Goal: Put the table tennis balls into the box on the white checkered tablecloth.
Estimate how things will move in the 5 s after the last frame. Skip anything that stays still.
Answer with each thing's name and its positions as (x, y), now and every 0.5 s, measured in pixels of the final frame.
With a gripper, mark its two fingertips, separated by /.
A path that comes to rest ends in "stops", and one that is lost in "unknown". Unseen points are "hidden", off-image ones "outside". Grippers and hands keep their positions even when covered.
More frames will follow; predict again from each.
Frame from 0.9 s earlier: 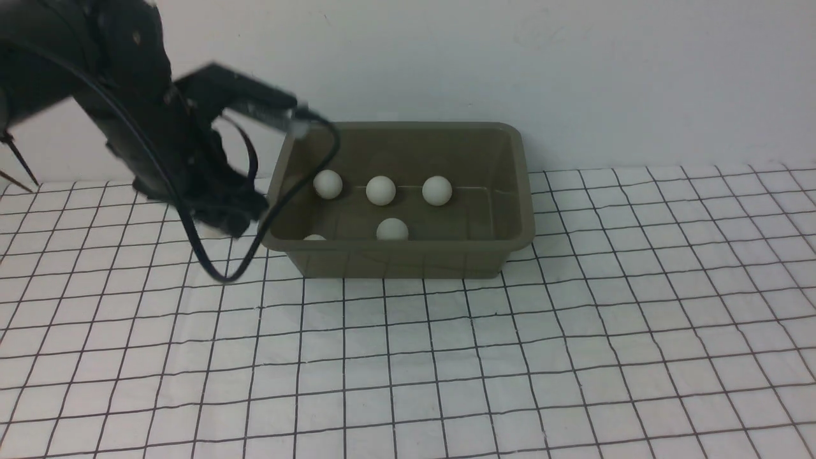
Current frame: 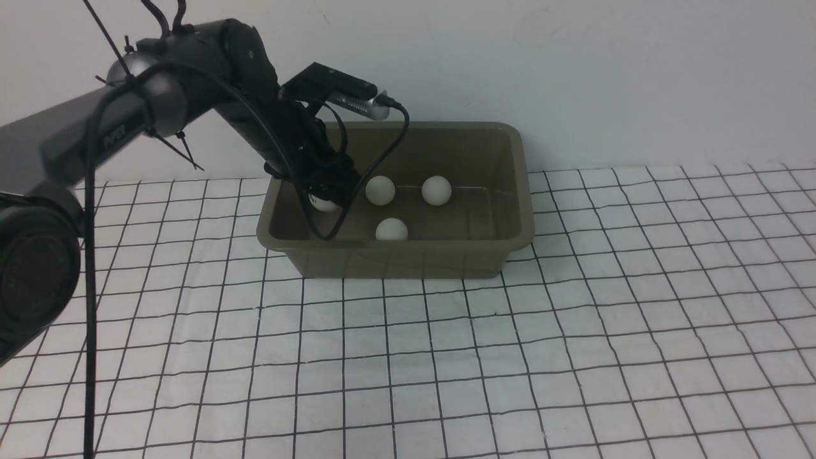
white table tennis ball: (325, 196) (357, 214) (380, 221) stops
robot's left gripper: (324, 182)/(355, 197) (322, 92)/(324, 93) (304, 77)/(304, 77) outside (12, 131)/(12, 131) outside outside outside stops

